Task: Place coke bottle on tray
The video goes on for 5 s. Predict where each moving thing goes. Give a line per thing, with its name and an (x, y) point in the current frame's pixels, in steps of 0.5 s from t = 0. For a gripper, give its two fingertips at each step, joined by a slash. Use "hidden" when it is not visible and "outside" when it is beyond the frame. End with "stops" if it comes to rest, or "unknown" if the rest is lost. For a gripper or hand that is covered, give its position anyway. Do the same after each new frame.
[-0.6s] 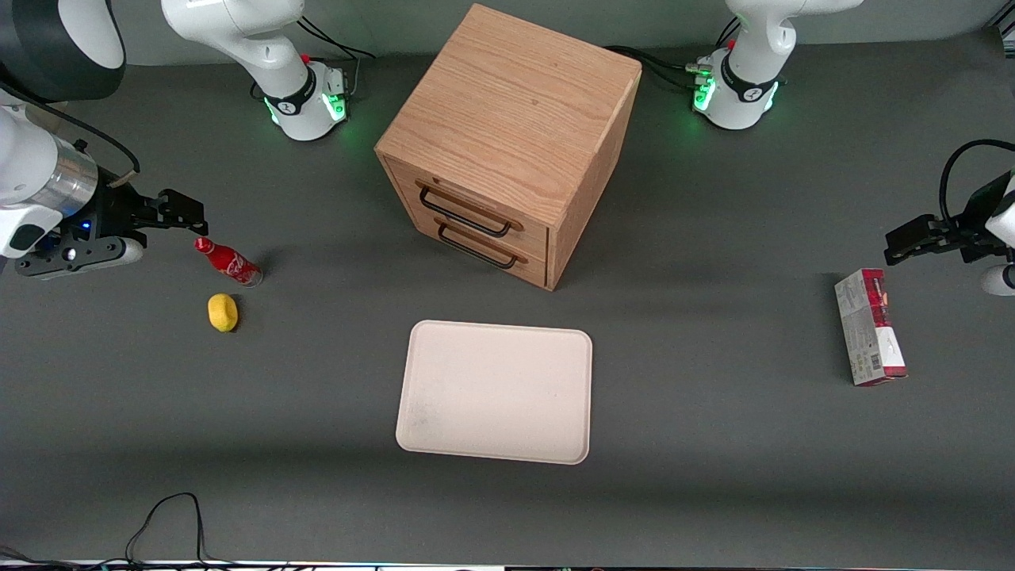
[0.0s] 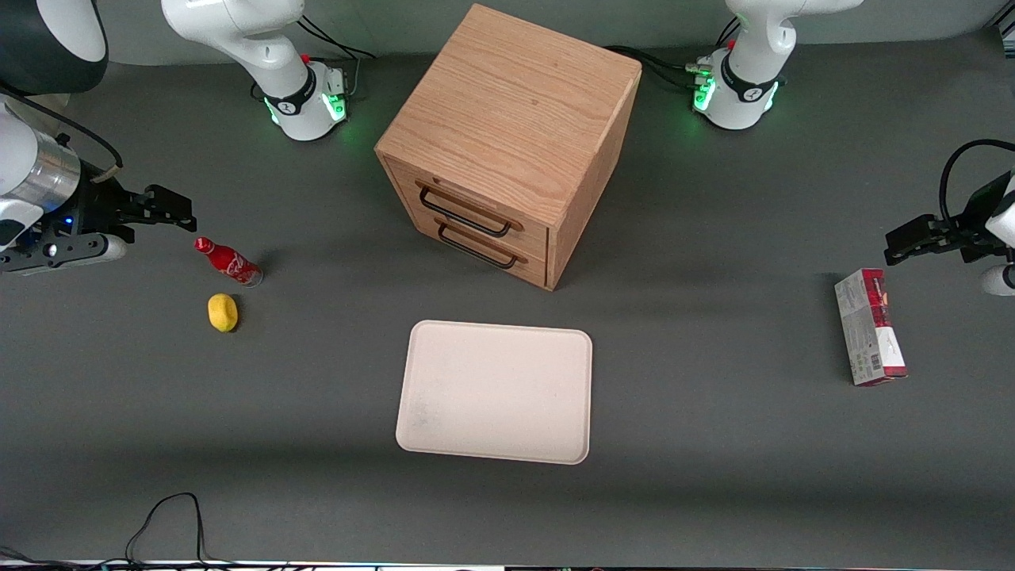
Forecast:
red coke bottle: (230, 263) (230, 263) (230, 263) (230, 263) (230, 263) (230, 263) (230, 263) (230, 263) (230, 263) (205, 257) (153, 247)
gripper: (136, 237)/(193, 226) (121, 228)/(177, 220) (76, 185)/(132, 178) (110, 199)/(161, 191) (161, 235)/(206, 229) (181, 251)/(223, 245) (183, 250)/(225, 244) (198, 250)/(219, 247) (202, 250)/(216, 248) (173, 244)/(188, 242) (97, 229)/(117, 227)

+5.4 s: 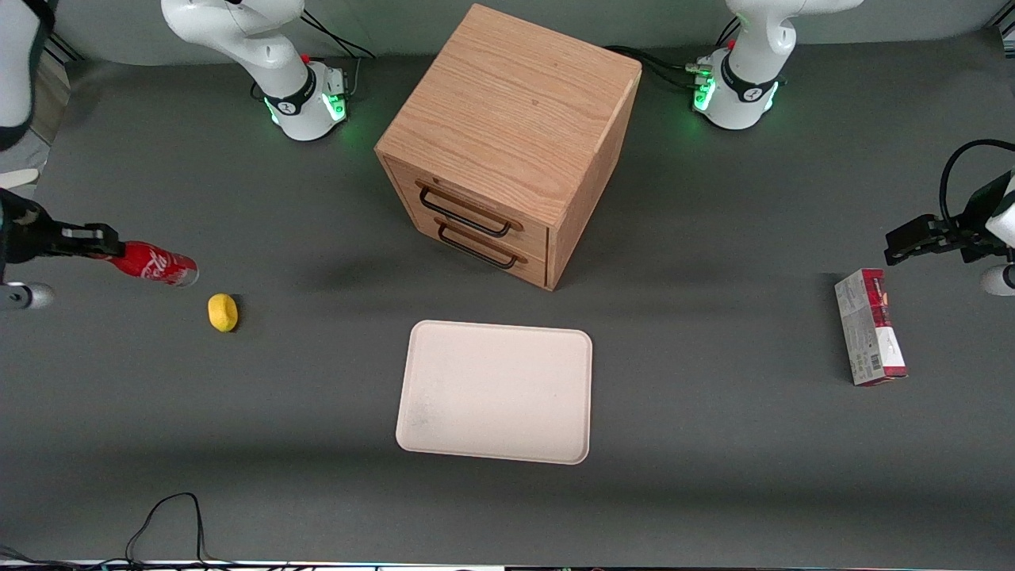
red coke bottle: (154, 263) (289, 343) (377, 395) (405, 399) (410, 407) stops
gripper: (104, 252)/(124, 251) (260, 329)/(279, 332) (348, 385)/(362, 392) (378, 386)/(392, 393) (387, 390)/(401, 398) (378, 391)/(407, 406) (370, 387)/(412, 409) (352, 381)/(396, 403) (236, 337)/(287, 346) (184, 246)/(237, 244) (154, 220)/(210, 218)

